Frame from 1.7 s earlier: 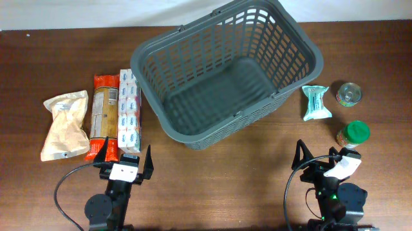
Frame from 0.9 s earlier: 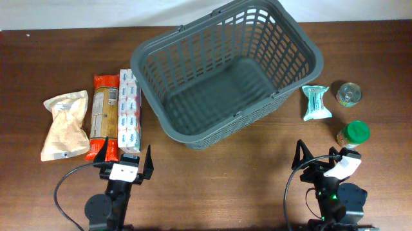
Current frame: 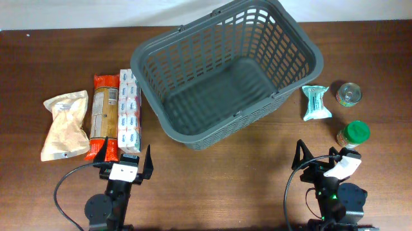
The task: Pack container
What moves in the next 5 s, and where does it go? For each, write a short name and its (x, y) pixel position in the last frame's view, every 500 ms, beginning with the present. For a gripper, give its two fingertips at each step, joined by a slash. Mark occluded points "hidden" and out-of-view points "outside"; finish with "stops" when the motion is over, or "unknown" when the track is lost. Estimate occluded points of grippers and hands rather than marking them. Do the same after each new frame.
grey plastic basket: (227, 76) (227, 76) (227, 76) (227, 76) (227, 76) (227, 76) (228, 68) (229, 58) (231, 54) stops
left gripper: (106, 137)/(149, 145) (87, 129)/(136, 136) (97, 93)/(118, 116) (110, 73)/(111, 107) (111, 73)/(111, 108) (111, 73)/(111, 108) (111, 73)/(111, 108) (111, 73)/(111, 108) (111, 73)/(111, 108) (112, 74)/(112, 108) (115, 75)/(113, 109)
right gripper: (300, 140)/(333, 148) (297, 147)/(331, 152) (320, 133)/(333, 112) (330, 66)/(335, 34) (301, 46)/(308, 24) (298, 50)/(312, 44) (301, 57)/(317, 59) (303, 64)/(318, 65) (302, 64)/(320, 66) (300, 60)/(323, 65) outside

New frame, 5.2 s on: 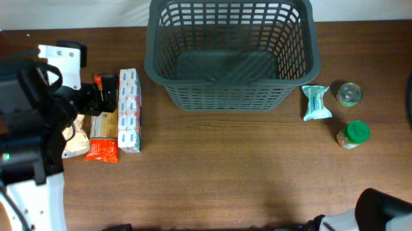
tissue multipack: (129, 110) (129, 110) (129, 110) (119, 94) (167, 66) (214, 38) (228, 44) (227, 54) stops
left gripper: (116, 76)/(114, 110) (117, 101)/(134, 101) (117, 109)/(145, 108) (109, 91)/(132, 89) (158, 60)/(171, 70) (207, 29)/(211, 50) (226, 35)/(226, 57) (211, 29)/(219, 49) (116, 50)/(132, 57) (90, 97)/(112, 97) (90, 104)/(116, 104)

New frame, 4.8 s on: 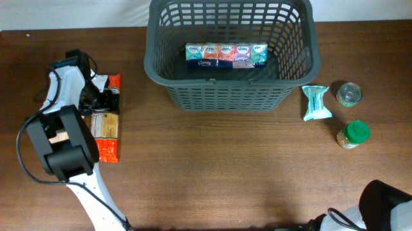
orange spaghetti packet: (105, 118) (102, 112) (95, 53) (145, 24) (231, 50) (229, 65) (229, 70) stops
beige food pouch: (66, 126) (66, 126) (66, 126) (66, 126) (66, 126) (66, 126) (66, 126) (66, 126) (65, 125) (65, 123) (60, 108)
left gripper: (90, 105)/(118, 105) (89, 102)/(110, 102) (97, 45)/(109, 56) (153, 15)/(157, 37) (231, 40)/(231, 66) (233, 47)/(235, 70) (162, 12)/(168, 34) (72, 62)/(90, 66) (57, 87)/(76, 88) (54, 106)/(73, 106) (46, 101)/(64, 101)

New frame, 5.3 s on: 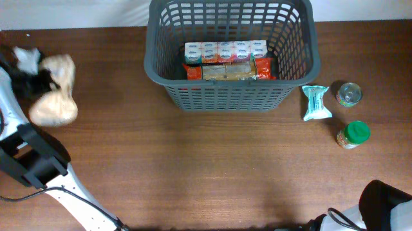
beige food pouch: (55, 91) (113, 5) (233, 27) (241, 56) (247, 80) (247, 82) stops
left gripper: (37, 85)/(55, 83) (100, 0)/(106, 15) (230, 22)/(236, 49) (241, 46)/(244, 67) (237, 62)/(240, 79) (175, 54)/(183, 64) (112, 45)/(126, 48) (93, 55)/(108, 56) (97, 64)/(111, 65) stops
right gripper: outside outside outside outside outside outside outside (377, 77)/(404, 95) (368, 83)/(397, 105) (350, 102)/(381, 126) (341, 115)/(370, 139)

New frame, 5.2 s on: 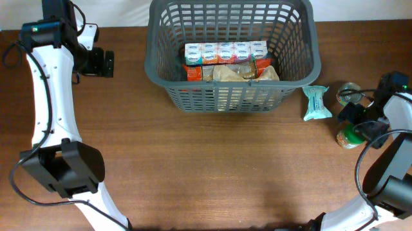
green-lidded jar: (353, 135) (351, 134) (364, 121) (357, 52) (329, 48) (298, 64) (267, 80) (266, 84) (264, 88) (263, 92) (263, 92)
right gripper: (339, 118)/(368, 142) (344, 121)/(363, 140) (358, 109)/(376, 127) (342, 49)/(357, 75) (315, 44)/(329, 68) (286, 56)/(301, 74) (257, 67)/(273, 80) (290, 66)/(310, 83) (322, 64)/(347, 86) (354, 63)/(384, 89) (347, 71)/(374, 95)

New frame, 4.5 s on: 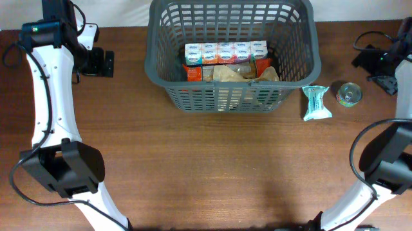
small tin can: (349, 94) (349, 94) (349, 94) (349, 94) (349, 98) (359, 74) (375, 33) hidden (239, 70) (237, 86) (237, 87)
right gripper: (354, 63)/(384, 89) (347, 71)/(374, 95) (340, 79)/(365, 101) (337, 85)/(363, 108) (340, 87)/(361, 108) (350, 63)/(370, 84) (317, 24)/(334, 45) (238, 36)/(254, 52) (224, 64)/(248, 71) (223, 77)/(250, 80) (283, 41)/(308, 55)

